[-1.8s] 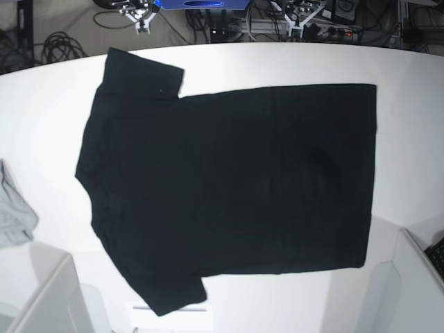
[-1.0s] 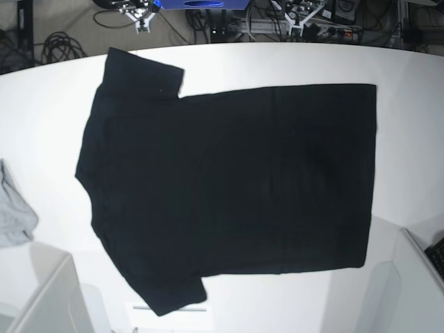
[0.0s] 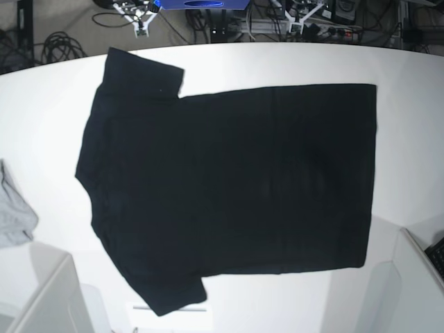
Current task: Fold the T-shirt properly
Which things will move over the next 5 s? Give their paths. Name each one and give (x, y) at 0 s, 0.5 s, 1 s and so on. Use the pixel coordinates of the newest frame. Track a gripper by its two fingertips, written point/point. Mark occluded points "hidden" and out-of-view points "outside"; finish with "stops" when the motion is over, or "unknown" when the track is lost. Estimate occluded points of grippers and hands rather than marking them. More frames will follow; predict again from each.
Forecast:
robot's left gripper: (290, 11)/(290, 11) outside outside (321, 4)/(321, 4) (333, 40)/(333, 40) (341, 59)/(341, 59) (383, 71)/(362, 73) (386, 70)/(370, 76) (378, 82)/(362, 89) (377, 94)/(362, 101) (365, 105)/(364, 105)
robot's right gripper: (148, 12)/(148, 12) (144, 5)/(144, 5) (118, 1)/(118, 1) (85, 16)/(85, 16) (43, 55)/(43, 55) (86, 96)/(72, 91) (94, 108)/(78, 97) (114, 100)/(98, 91) (110, 90)/(109, 90) stops

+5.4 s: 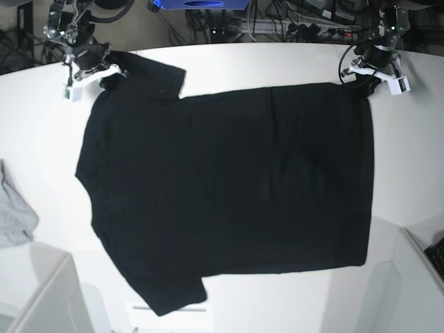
black T-shirt: (221, 181) (230, 165) (230, 166) (230, 169) (232, 180) (233, 194) (233, 197) stops
robot's left gripper: (362, 97)/(361, 97) (376, 84)/(376, 84) (375, 83)/(374, 83) (381, 109)/(380, 109) (386, 129)/(385, 129) (386, 138)/(385, 138) (391, 147)/(390, 147) (390, 151)/(390, 151) (379, 160)/(379, 160) (390, 163)/(374, 169) (429, 140)/(411, 153)
robot's right gripper: (109, 90)/(109, 90) (109, 78)/(108, 77) (112, 78)/(111, 78) (109, 108)/(108, 107) (107, 150)/(107, 149) (110, 175)/(110, 175) (113, 190)/(112, 189) (122, 200)/(121, 200) (129, 204)/(129, 204) (126, 208)/(114, 200) (84, 179)/(73, 165)

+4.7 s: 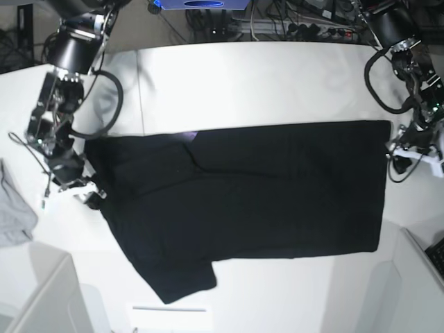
black T-shirt: (233, 200) (233, 200) (233, 200) (233, 200) (233, 200) (233, 199) (232, 192) (232, 173) (230, 152) (231, 140) (232, 134)
robot's left gripper: (415, 162)/(395, 174) (427, 116)/(410, 129) (422, 108)/(406, 121) (409, 115)/(394, 129) (393, 131)/(377, 144) (387, 140)/(377, 149) (380, 140)/(379, 141) (386, 115)/(385, 116) (387, 97)/(385, 98) (386, 79)/(385, 79) (386, 78)/(385, 79)
robot's right gripper: (96, 212)/(85, 203) (99, 157)/(89, 140) (97, 155)/(89, 138) (99, 159)/(91, 142) (99, 159)/(91, 143) (99, 160)/(91, 144) (92, 148)/(91, 147) (81, 125)/(80, 123) (80, 100)/(79, 99) (85, 85)/(84, 84) (84, 77)/(83, 76)

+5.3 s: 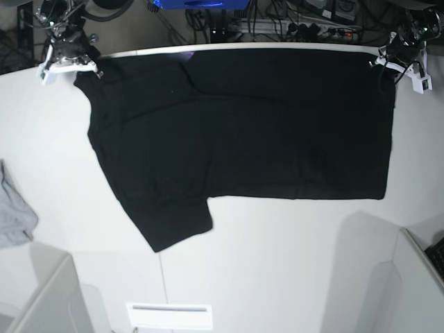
robot's left gripper: (386, 78)/(385, 79) (413, 73)/(393, 83) (431, 87)/(410, 97) (420, 99)/(420, 99) (419, 92)/(419, 92) (418, 93)/(418, 93) (420, 141)/(397, 151) (404, 183)/(380, 192) (392, 193)/(368, 202) (381, 197)/(367, 201) (373, 200)/(372, 200)
robot's right gripper: (85, 77)/(83, 76) (64, 82)/(56, 70) (93, 126)/(83, 116) (122, 215)/(103, 205) (126, 223)/(107, 212) (138, 221)/(120, 213) (126, 214)/(125, 214) (125, 214)/(125, 214) (125, 214)/(125, 214) (125, 214)/(124, 214) (120, 219)/(120, 219)

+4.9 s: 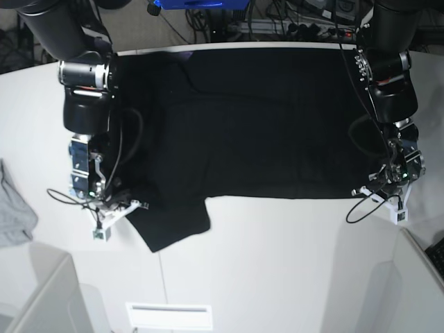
black T-shirt: (231, 133) (229, 129) (227, 124) (225, 118) (223, 114) (225, 109) (227, 103) (229, 99) (230, 98) stops
robot's left gripper: (373, 200)/(372, 200) (369, 201)/(368, 201) (385, 171)/(384, 171) (383, 157)/(382, 157) (388, 152)/(387, 151) (393, 144)/(392, 144) (393, 138)/(392, 138) (392, 135)/(391, 134) (392, 130)/(391, 130) (390, 116)/(389, 116) (388, 102)/(386, 102)
robot's right gripper: (123, 216)/(122, 216) (115, 220)/(115, 220) (112, 207)/(112, 207) (99, 200)/(99, 200) (92, 192)/(92, 192) (89, 175)/(89, 175) (87, 145)/(87, 145) (100, 138)/(100, 138) (89, 130)/(88, 130) (93, 115)/(93, 115) (92, 98)/(92, 98)

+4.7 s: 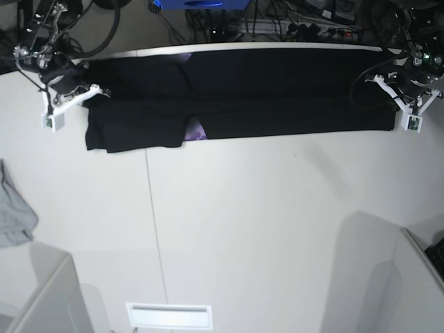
black T-shirt: (231, 96) (231, 94) (230, 92) (231, 92) (234, 113) (232, 141) (231, 146) (231, 146) (231, 146) (231, 146) (246, 145)
robot's left gripper: (389, 109)/(388, 109) (387, 100)/(386, 100) (396, 97)/(377, 94) (378, 103)/(378, 103) (375, 104)/(375, 104) (373, 138)/(372, 138) (404, 148)/(404, 148) (407, 126)/(379, 127) (396, 138)/(370, 140) (389, 142)/(365, 145) (378, 142)/(376, 142)
robot's right gripper: (92, 110)/(91, 110) (91, 98)/(91, 98) (91, 98)/(76, 91) (103, 112)/(103, 112) (109, 117)/(108, 117) (107, 164)/(107, 164) (98, 174)/(98, 174) (102, 167)/(102, 167) (110, 164)/(110, 163) (110, 161)/(110, 161) (111, 148)/(111, 148)

